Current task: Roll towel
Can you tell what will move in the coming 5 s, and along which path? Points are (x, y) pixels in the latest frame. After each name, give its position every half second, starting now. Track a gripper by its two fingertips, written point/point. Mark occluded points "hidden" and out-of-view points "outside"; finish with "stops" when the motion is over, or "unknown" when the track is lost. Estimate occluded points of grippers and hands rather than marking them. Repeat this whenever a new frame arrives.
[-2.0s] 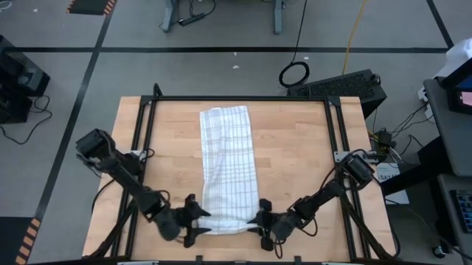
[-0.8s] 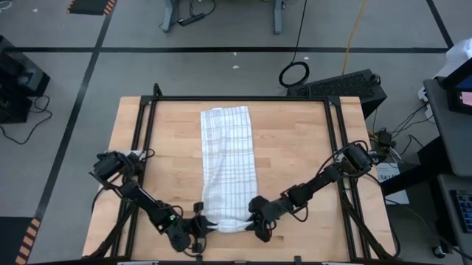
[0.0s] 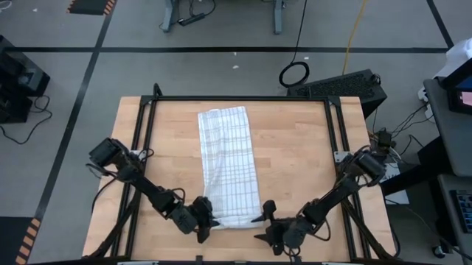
robot's left gripper: (218, 223)/(219, 224) (216, 221)/(217, 222) (217, 219)/(217, 221) (214, 218)/(214, 230) (211, 215)/(210, 233) (215, 211)/(215, 224) (216, 216)/(216, 218) (216, 213)/(217, 215) (218, 213)/(218, 215) (215, 212)/(216, 218) (211, 203)/(211, 217)
robot's right gripper: (254, 236)/(251, 222) (250, 230)/(248, 217) (248, 224)/(247, 212) (246, 218)/(246, 216) (245, 218)/(245, 216) (245, 219)/(245, 217) (251, 225)/(250, 217) (253, 233)/(250, 218) (247, 225)/(246, 211) (244, 215)/(245, 210) (243, 214)/(243, 211)

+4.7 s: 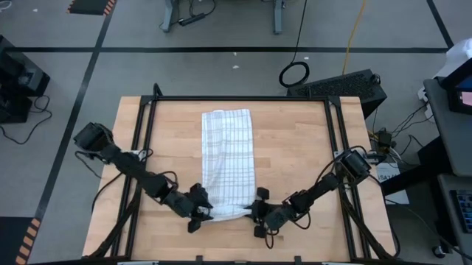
white checked towel: (228, 166) (227, 166) (226, 166) (228, 172) (229, 177) (229, 177) (229, 175) (229, 174) (228, 172) stops
robot's left gripper: (213, 209)/(213, 219) (210, 209)/(209, 224) (210, 206)/(209, 224) (211, 207)/(212, 214) (210, 218)/(210, 221) (209, 215)/(209, 217) (210, 213)/(210, 215) (211, 213)/(211, 214) (208, 210)/(209, 219) (200, 200)/(200, 216) (203, 209)/(201, 224)
robot's right gripper: (243, 213)/(244, 210) (242, 214)/(243, 212) (242, 216)/(243, 214) (244, 222)/(244, 216) (250, 231)/(248, 216) (258, 233)/(256, 219) (242, 242)/(240, 227) (237, 225)/(238, 213) (236, 219)/(238, 210) (235, 217)/(235, 213) (233, 220)/(233, 216)

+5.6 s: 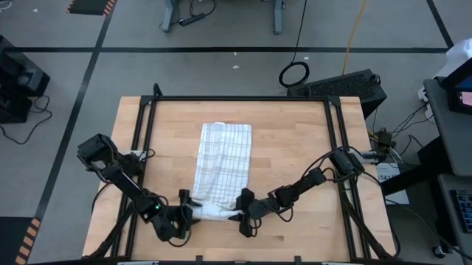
white checked towel: (223, 172) (221, 173) (219, 174) (218, 174) (216, 172) (214, 174) (213, 175) (214, 175) (215, 176) (217, 179) (219, 178)
robot's left gripper: (202, 207)/(200, 221) (200, 212)/(200, 214) (199, 215)/(199, 218) (199, 216)/(199, 219) (200, 215)/(199, 221) (193, 198)/(192, 215) (200, 208)/(198, 226) (199, 206)/(198, 222) (198, 209)/(198, 212) (201, 213)/(202, 216) (205, 213)/(205, 216)
robot's right gripper: (230, 217)/(231, 213) (240, 222)/(239, 211) (240, 227)/(239, 214) (232, 228)/(231, 217) (229, 215)/(230, 204) (227, 215)/(227, 211) (224, 213)/(224, 210) (223, 212)/(224, 210) (226, 220)/(225, 215) (236, 229)/(235, 215) (235, 233)/(234, 219)

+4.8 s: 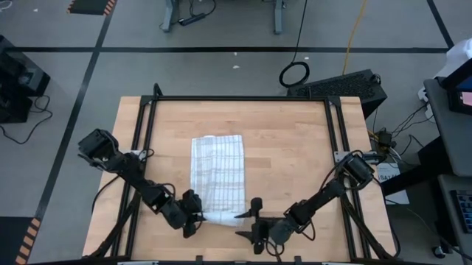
white checked towel: (218, 180) (219, 177) (219, 177) (219, 177) (218, 177) (217, 177) (216, 174) (215, 172) (213, 171) (211, 173) (210, 177)
robot's left gripper: (204, 216)/(205, 219) (205, 211)/(205, 214) (204, 212)/(205, 215) (204, 213)/(204, 215) (204, 213)/(204, 215) (206, 214)/(206, 218) (194, 196)/(195, 207) (196, 200)/(196, 213) (196, 199)/(196, 211) (195, 204)/(195, 208) (195, 208)/(196, 212)
robot's right gripper: (235, 231)/(235, 217) (231, 225)/(230, 211) (229, 219)/(229, 207) (233, 229)/(232, 217) (230, 224)/(229, 211) (229, 217)/(229, 206) (226, 209)/(227, 205) (222, 205)/(222, 201) (222, 204)/(222, 201) (225, 213)/(223, 203) (227, 218)/(225, 200)

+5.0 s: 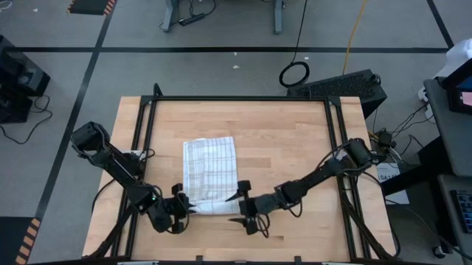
white checked towel: (210, 177) (211, 175) (212, 174) (212, 172) (212, 171) (213, 171) (215, 173) (217, 173) (218, 172) stops
robot's left gripper: (195, 208)/(196, 212) (200, 208)/(200, 211) (200, 203)/(200, 208) (195, 194)/(196, 205) (197, 195)/(197, 208) (197, 195)/(198, 206) (199, 200)/(199, 203) (203, 201)/(204, 204) (203, 198)/(203, 201) (206, 196)/(206, 199) (202, 188)/(202, 199)
robot's right gripper: (227, 218)/(225, 200) (224, 217)/(223, 201) (222, 210)/(222, 196) (221, 204)/(222, 198) (221, 198)/(221, 194) (221, 200)/(221, 196) (231, 203)/(232, 193) (227, 218)/(227, 205) (226, 210)/(225, 195) (228, 203)/(229, 190) (228, 193)/(229, 189)

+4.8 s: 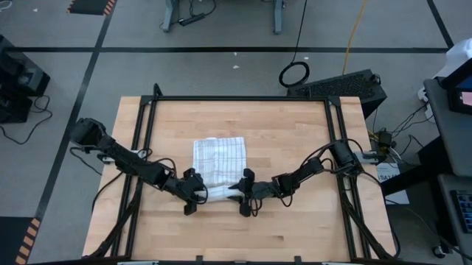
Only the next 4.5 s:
robot's left gripper: (206, 193)/(206, 200) (201, 181)/(202, 195) (204, 186)/(203, 199) (204, 184)/(205, 193) (207, 194)/(207, 197) (207, 196)/(207, 200) (207, 196)/(207, 199) (203, 186)/(203, 195) stops
robot's right gripper: (228, 198)/(229, 189) (227, 191)/(228, 189) (227, 189)/(228, 187) (227, 190)/(228, 188) (234, 198)/(234, 186) (229, 208)/(229, 195) (225, 200)/(226, 188) (225, 195)/(226, 190) (224, 188)/(224, 186) (223, 187)/(224, 185)

